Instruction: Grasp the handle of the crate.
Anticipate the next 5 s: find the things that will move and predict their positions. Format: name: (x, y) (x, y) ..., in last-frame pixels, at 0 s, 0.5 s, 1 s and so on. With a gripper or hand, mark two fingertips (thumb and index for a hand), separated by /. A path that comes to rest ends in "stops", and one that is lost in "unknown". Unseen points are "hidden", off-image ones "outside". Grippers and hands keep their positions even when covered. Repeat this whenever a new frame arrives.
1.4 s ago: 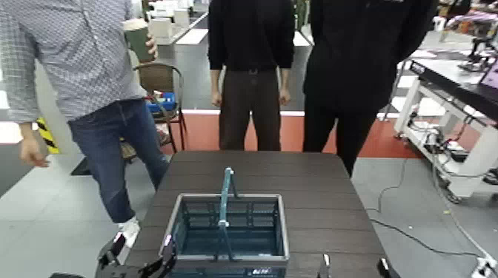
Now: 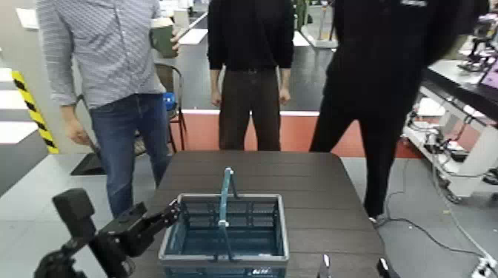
blue crate with handle: (225, 235) (225, 235) (225, 235) (225, 235) (225, 235) (225, 235) (225, 235) (225, 234) (224, 233) (224, 235) (232, 245)
green coffee cup with white lid: (163, 37) (139, 39) (142, 40) (158, 38) (171, 39) (170, 39) (155, 40) (147, 40) (155, 38) (164, 37) (164, 37)
hand of person in checked shirt on the left: (91, 142)/(86, 144) (64, 158)/(60, 164) (67, 158)/(61, 163) (86, 144)/(80, 148) (101, 135)/(96, 140) (100, 135)/(95, 140) (83, 144)/(78, 149) (75, 149)/(69, 153) (85, 146)/(79, 150) (96, 142)/(90, 147) (95, 140)/(90, 144)
hand of person in checked shirt on the right: (152, 37)/(170, 40) (126, 39)/(147, 41) (128, 38)/(150, 41) (144, 37)/(165, 41) (160, 37)/(177, 41) (159, 37)/(176, 41) (143, 39)/(161, 43) (135, 39)/(154, 43) (143, 37)/(162, 41) (152, 36)/(170, 38) (153, 37)/(171, 39)
robot's left gripper: (144, 209)/(176, 206) (161, 206)/(182, 198) (177, 207)/(189, 192) (190, 210)/(199, 190) (204, 210)/(210, 187) (216, 210)/(222, 187) (224, 208)/(229, 186) (233, 202)/(236, 194) (237, 200)/(237, 199) (239, 202)/(239, 201) (250, 210)/(250, 209)
robot's right gripper: (326, 266)/(382, 267) (325, 266)/(380, 267) (323, 264)/(377, 265) (320, 262)/(374, 263) (318, 261)/(371, 261) (316, 260)/(369, 260) (315, 260)/(368, 260) (315, 260)/(368, 259) (315, 260)/(368, 260) (317, 261)/(371, 261) (321, 262)/(374, 264)

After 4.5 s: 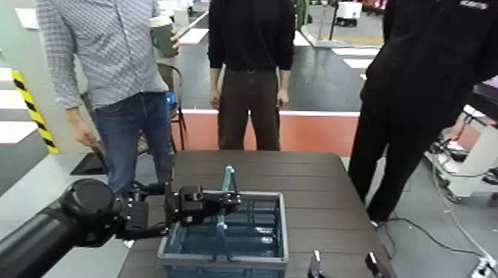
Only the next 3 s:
blue crate with handle: (224, 235) (232, 245) (240, 258) (245, 265) (250, 272) (253, 274) (254, 273)
green coffee cup with white lid: (164, 37) (164, 37) (151, 40) (148, 41) (150, 41) (167, 40) (158, 39)
hand of person in checked shirt on the left: (96, 142)/(90, 147) (95, 140)/(90, 144) (77, 151)/(72, 156) (73, 154)/(68, 160) (73, 154)/(68, 159) (96, 143)/(91, 148) (86, 147)/(81, 153)
hand of person in checked shirt on the right: (152, 36)/(170, 38) (153, 37)/(171, 39) (138, 40)/(158, 43) (136, 40)/(156, 44) (138, 40)/(159, 43) (155, 39)/(174, 43) (146, 38)/(166, 41)
robot's left gripper: (239, 202)/(239, 201) (250, 210)/(250, 209) (257, 218)/(257, 217) (266, 230)/(266, 228) (275, 238)/(275, 237) (278, 242)/(278, 240) (280, 241)/(280, 240)

